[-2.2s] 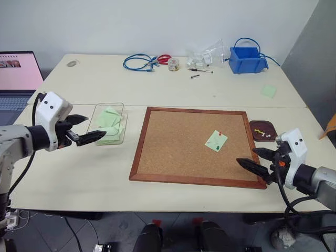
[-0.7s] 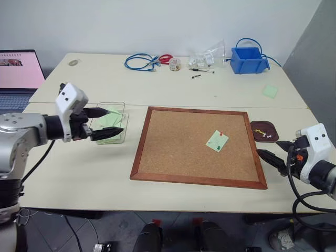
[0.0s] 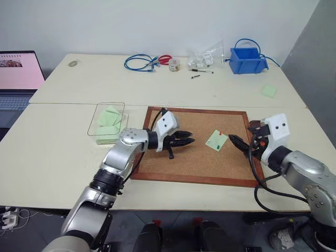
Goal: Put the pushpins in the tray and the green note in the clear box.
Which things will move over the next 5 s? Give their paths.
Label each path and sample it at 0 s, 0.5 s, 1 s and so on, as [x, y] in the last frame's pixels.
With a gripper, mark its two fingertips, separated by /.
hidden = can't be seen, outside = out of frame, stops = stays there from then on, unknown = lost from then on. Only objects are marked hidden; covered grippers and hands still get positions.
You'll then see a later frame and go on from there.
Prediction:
red pushpin: [220, 134] [220, 134] [219, 134] [219, 134] [219, 134] [222, 131] [224, 127] hidden hidden hidden hidden
left gripper: [193, 134]/[195, 140] [195, 139]/[197, 142] [196, 142]/[198, 145] [196, 144]/[197, 146] [196, 145]/[198, 147] [197, 146]/[198, 149] [197, 148]/[198, 150] stops
right gripper: [249, 129]/[228, 135] [238, 129]/[222, 134] [230, 132]/[217, 135] [223, 133]/[215, 135] [221, 132]/[217, 134] [222, 129]/[220, 131] [240, 125]/[237, 126] [261, 127]/[258, 128] [262, 126]/[254, 129] [249, 124]/[232, 131] [233, 133]/[216, 142]

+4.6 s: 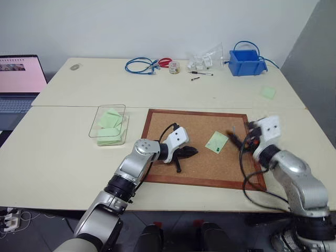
green pushpin: [218, 149] [218, 149] [218, 149] [218, 149] [218, 149] hidden hidden hidden hidden hidden [264, 128]
right gripper: [246, 124]/[227, 132] [230, 135]/[214, 145] [221, 144]/[208, 153] [220, 145]/[212, 150] [218, 146]/[216, 148] [229, 132]/[226, 135] [252, 123]/[249, 125] [264, 123]/[261, 124] [257, 126]/[248, 130] [234, 131]/[222, 141] [215, 137]/[202, 149]

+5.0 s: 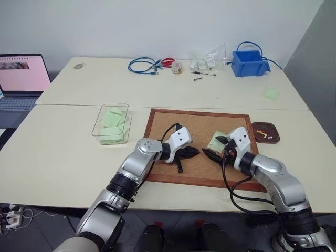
green paper note: [217, 142] [217, 142] [218, 142] [218, 139] [223, 134] [222, 133] [220, 131] [217, 134] [215, 135] [214, 136] [219, 133]
left gripper: [198, 150]/[200, 152] [198, 150]/[200, 152] [198, 150]/[200, 152] [198, 150]/[200, 152] [198, 147]/[200, 150] [208, 131]/[206, 145] [218, 115]/[213, 140] [215, 127]/[210, 142] [212, 132]/[209, 138] [209, 133]/[208, 136] [211, 132]/[211, 135]
right gripper: [215, 137]/[202, 149] [213, 141]/[204, 148] [211, 142]/[208, 144] [211, 138]/[208, 140] [214, 131]/[213, 133] [214, 129]/[212, 132] [213, 128]/[212, 130] [209, 131]/[208, 133] [207, 133]/[206, 135] [212, 125]/[211, 127] [239, 116]/[236, 118]

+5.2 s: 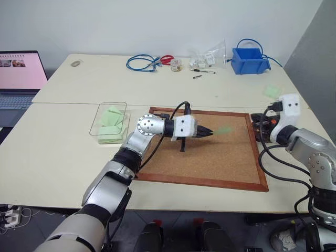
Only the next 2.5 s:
green paper note: [222, 131] [225, 133] [228, 135] [224, 129] [199, 116] [120, 98]
left gripper: [213, 131]/[213, 134] [216, 133]/[217, 136] [218, 135]/[220, 139] [214, 130]/[216, 133] [191, 119]/[194, 121] [119, 103]/[121, 104]
right gripper: [255, 114]/[251, 116] [260, 118]/[252, 121] [266, 122]/[253, 127] [262, 118]/[247, 122] [244, 111]/[226, 122] [216, 102]/[200, 119]

